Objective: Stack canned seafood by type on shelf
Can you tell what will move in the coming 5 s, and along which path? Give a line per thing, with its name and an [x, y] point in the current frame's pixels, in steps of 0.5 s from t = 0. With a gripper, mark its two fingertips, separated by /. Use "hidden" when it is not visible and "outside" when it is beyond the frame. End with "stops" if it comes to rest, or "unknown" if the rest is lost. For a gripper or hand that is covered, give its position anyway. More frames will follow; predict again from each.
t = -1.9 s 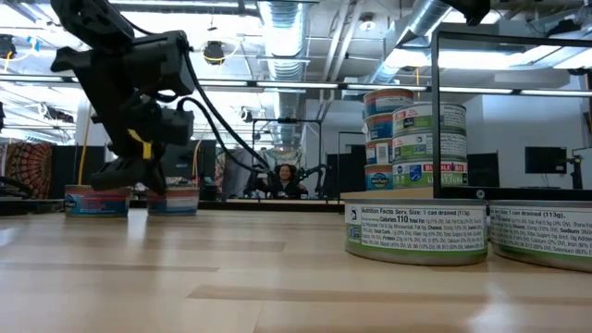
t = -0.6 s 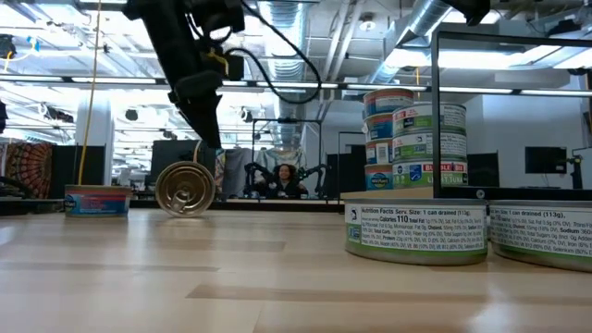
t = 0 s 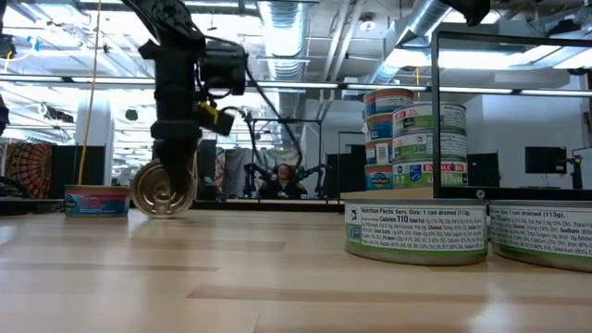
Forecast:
pink and blue salmon can: [163, 189] [189, 166] [306, 77] [354, 59] [386, 66] [388, 72] [386, 75] [386, 76] [385, 77] [387, 79] [389, 80]
robot's left gripper: [179, 190]/[178, 193] [199, 173]/[200, 172] [313, 84]/[322, 69] [360, 59]/[367, 38] [395, 63]/[402, 43] [390, 79]/[397, 61] [387, 83]/[399, 56] [385, 93]/[400, 60] [374, 92]/[393, 66] [378, 87]/[396, 64] [369, 77]/[388, 60]
robot's right gripper: outside outside outside outside/[437, 1] outside/[447, 3] stops

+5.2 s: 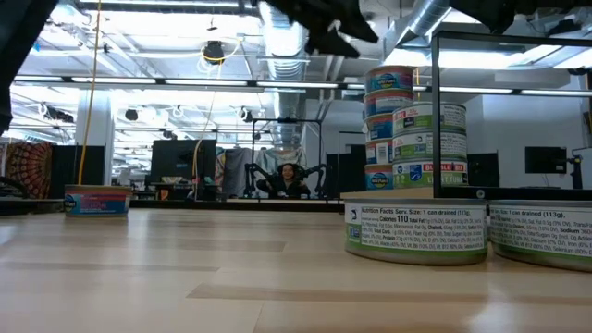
robot's left gripper: [362, 54]/[378, 40] [333, 53]/[339, 49] [263, 77]/[266, 77] [246, 39]/[244, 28] [245, 50]/[250, 25] [256, 15]/outside [265, 28]/outside [266, 27]/outside [266, 29]/outside stops
robot's right gripper: outside/[448, 3] outside/[445, 1] outside outside outside outside outside outside outside outside outside

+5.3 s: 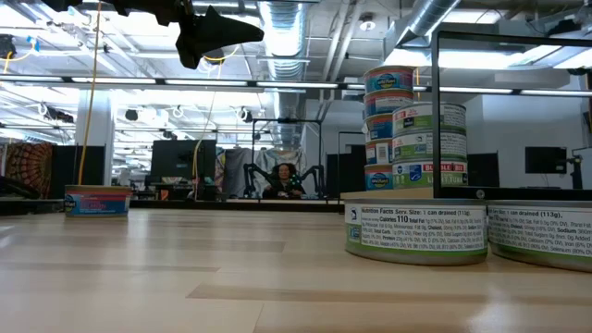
robot's left gripper: [265, 32]/outside [265, 34]/outside [265, 34]/outside [264, 35]/outside [264, 36]/outside [263, 41]/outside stops

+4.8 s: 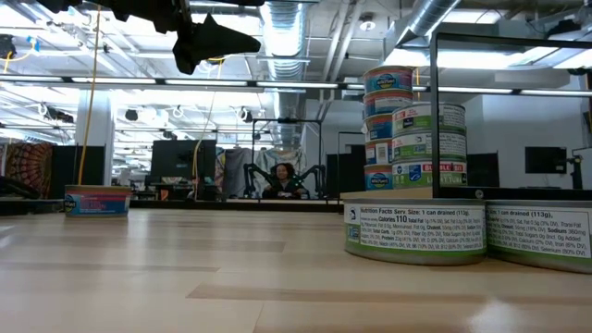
robot's right gripper: outside outside outside outside outside outside outside outside outside/[456, 0] [414, 27]/[414, 48] [432, 33]/[427, 58]

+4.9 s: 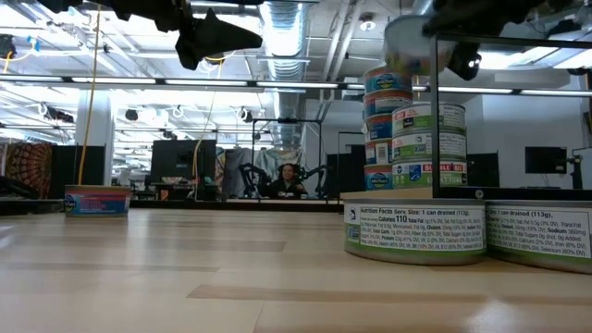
green and white tuna can: [419, 45] [434, 72] [427, 91] [437, 92] [433, 95] stops
robot's left gripper: [263, 40]/[266, 2] [266, 45]/[271, 10] [266, 45]/[271, 10] [266, 46]/[270, 11] [266, 45]/[270, 10] [285, 91]/[291, 51] [344, 156]/[371, 137] [360, 196]/[383, 180] [370, 191]/[382, 176] [366, 200]/[379, 184] [339, 223]/[350, 218]
robot's right gripper: [422, 33]/[418, 56] [432, 57]/[432, 82] [425, 81]/[429, 111] [437, 77]/[445, 114] [443, 68]/[452, 103] [482, 39]/[482, 73] outside outside outside/[475, 5] outside/[464, 0] outside/[466, 6]

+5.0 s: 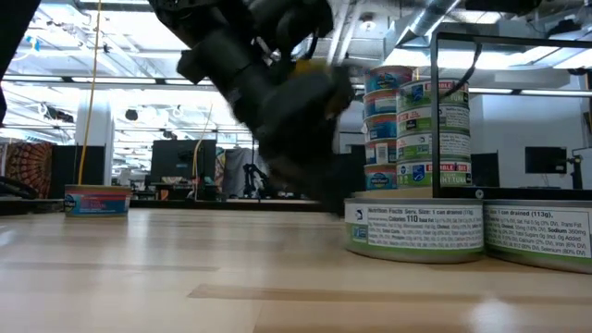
green and white tuna can: [414, 230] [414, 230] [414, 230] [401, 229] [265, 214] [199, 209] [209, 209] stops
robot's left gripper: [339, 223]/[350, 218] [312, 203]/[321, 198] [348, 183]/[368, 166] [334, 221]/[354, 212] [226, 183]/[234, 194] [218, 164]/[223, 168] [215, 198]/[219, 200] [227, 160]/[230, 160] [220, 151]/[219, 151] [201, 154]/[194, 162] [195, 159]/[186, 164]
robot's right gripper: outside/[466, 6] outside/[466, 5] outside outside outside stops

